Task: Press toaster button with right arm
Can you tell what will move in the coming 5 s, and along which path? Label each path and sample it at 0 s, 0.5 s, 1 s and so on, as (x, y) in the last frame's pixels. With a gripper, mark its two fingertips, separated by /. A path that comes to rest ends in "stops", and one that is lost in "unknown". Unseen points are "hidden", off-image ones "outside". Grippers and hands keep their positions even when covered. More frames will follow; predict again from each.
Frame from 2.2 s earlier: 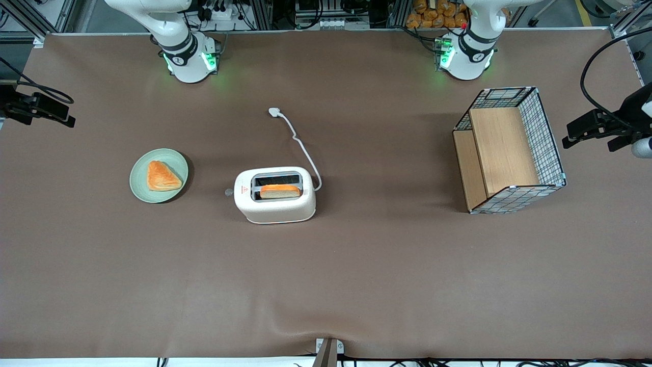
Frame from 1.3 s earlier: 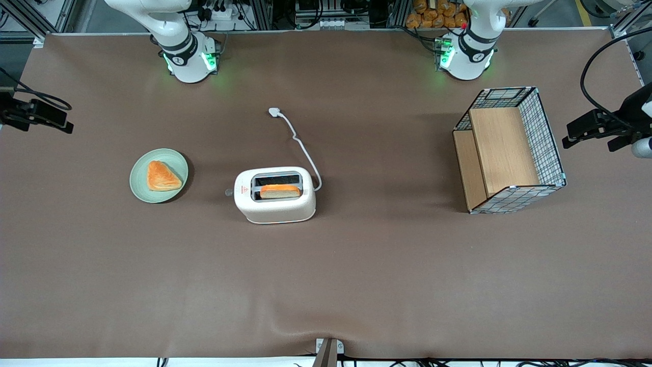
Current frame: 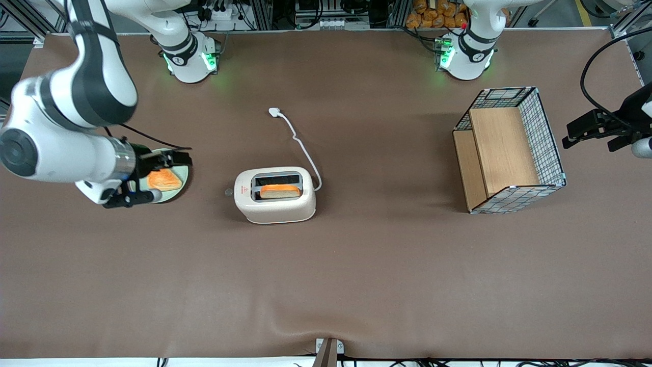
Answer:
gripper: (159, 166)/(189, 160) (187, 177)/(206, 174) (216, 184)/(216, 184) (223, 187)/(223, 187) (230, 187)/(230, 187) (229, 191)/(229, 191) (231, 192)/(231, 192) (232, 193)/(232, 193) (235, 196)/(235, 196) stops

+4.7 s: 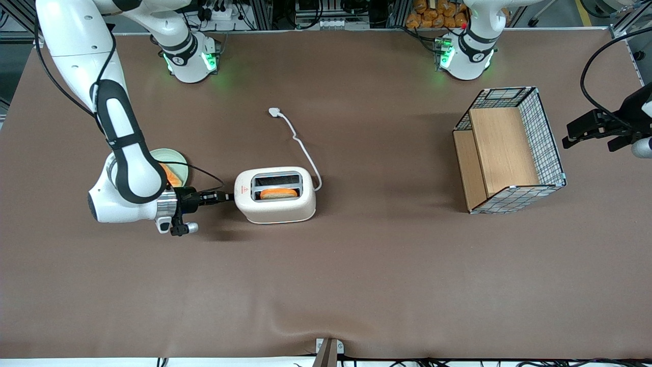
gripper: (235, 196)/(235, 196) (218, 203)/(218, 203) (167, 204)/(176, 201) (102, 197)/(131, 187) (64, 185)/(97, 181) (52, 163)/(87, 164) (45, 143)/(82, 144) (40, 133)/(77, 134) (37, 133)/(75, 136) (36, 134)/(74, 137) (28, 130)/(67, 133)

